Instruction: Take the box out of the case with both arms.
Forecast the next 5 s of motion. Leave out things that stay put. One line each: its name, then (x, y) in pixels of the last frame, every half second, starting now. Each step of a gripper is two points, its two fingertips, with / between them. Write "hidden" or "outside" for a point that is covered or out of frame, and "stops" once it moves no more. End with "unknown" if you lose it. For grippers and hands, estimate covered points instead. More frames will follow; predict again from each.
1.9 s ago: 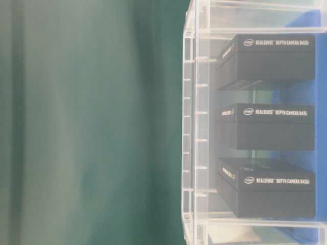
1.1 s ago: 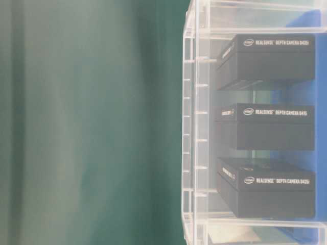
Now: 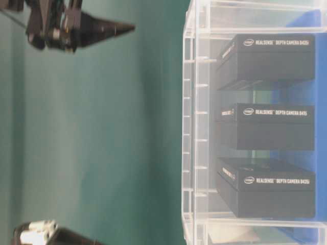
left gripper: (115, 244)/(115, 244) (119, 216)/(121, 230) (123, 187)/(127, 216) (127, 158)/(132, 201) (129, 157)/(134, 200) (130, 157)/(135, 200) (132, 156)/(136, 199) (132, 156)/(136, 199) (132, 159)/(136, 202) (134, 163)/(137, 206) (148, 163)/(150, 207)
right gripper: (135, 28)/(138, 0) (138, 48)/(143, 16) (141, 69)/(148, 32) (145, 89)/(152, 48) (144, 91)/(152, 50) (144, 93)/(152, 52) (144, 94)/(152, 53) (144, 94)/(152, 53) (145, 93)/(152, 51) (148, 90)/(155, 48) (159, 90)/(164, 48)

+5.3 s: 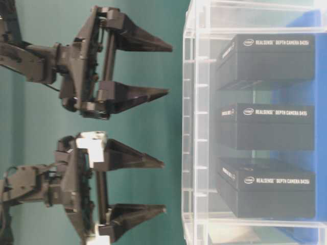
black RealSense D435i box: (266, 61) (266, 61) (266, 62) (265, 66) (265, 67) (262, 65) (245, 67) (186, 71) (128, 75) (90, 76) (85, 75)
black RealSense D435i box: (266, 188) (266, 188) (266, 188) (265, 185) (265, 186) (265, 190) (249, 197) (185, 194) (120, 192) (79, 191) (74, 191)
left gripper: (164, 165)/(166, 209) (202, 163)/(204, 207) (225, 162)/(226, 205) (232, 157)/(237, 198) (235, 159)/(239, 197) (234, 162)/(235, 202) (218, 170)/(216, 210) (156, 169)/(153, 211) (94, 168)/(90, 211) (55, 168)/(49, 212) (50, 168)/(45, 212)
right gripper: (169, 91)/(172, 49) (202, 86)/(205, 43) (228, 90)/(232, 50) (232, 94)/(238, 55) (233, 94)/(239, 55) (234, 90)/(237, 50) (218, 92)/(221, 52) (162, 95)/(165, 54) (107, 97)/(109, 56) (71, 99)/(74, 57) (65, 97)/(69, 56)

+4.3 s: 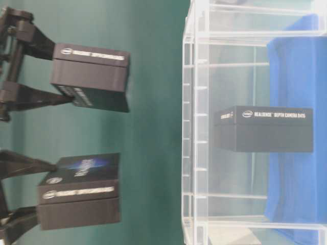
black RealSense D435i box: (92, 77) (87, 76) (82, 74) (79, 73) (79, 73) (68, 65) (47, 51) (38, 35) (36, 28) (37, 29) (40, 27)
black RealSense D435i box: (81, 191) (76, 191) (71, 192) (71, 192) (73, 192) (67, 201) (56, 214) (49, 227) (46, 231) (44, 231) (50, 231)
left gripper: (56, 168)/(51, 212) (52, 168)/(46, 212) (48, 168)/(42, 212) (48, 168)/(42, 212) (50, 168)/(44, 212) (37, 180)/(30, 223) (12, 199)/(5, 241) outside outside outside outside
right gripper: (73, 99)/(76, 57) (68, 98)/(71, 56) (62, 96)/(66, 55) (59, 96)/(64, 54) (60, 96)/(64, 54) (41, 87)/(43, 40) (9, 74)/(7, 15) outside outside outside outside

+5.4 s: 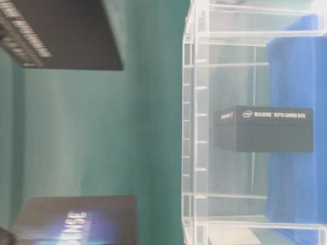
black RealSense D435i box: (54, 20) (240, 28) (307, 28) (310, 34) (316, 35) (319, 41) stops
black RealSense D435i box: (72, 235) (212, 242) (294, 241) (299, 240) (317, 240) stops
left gripper: (14, 239)/(8, 244) (171, 244)/(169, 244) (273, 244)/(273, 244) (290, 244)/(291, 244) (301, 244)/(304, 244) (285, 244)/(287, 244) (192, 244)/(193, 244) (98, 244)/(98, 244) outside outside outside
right gripper: (3, 33)/(0, 0) (183, 49)/(187, 0) (296, 36)/(302, 0) (310, 39)/(316, 0) (313, 41)/(319, 0) (297, 45)/(303, 0) (205, 46)/(209, 0) (112, 46)/(116, 0) outside outside outside

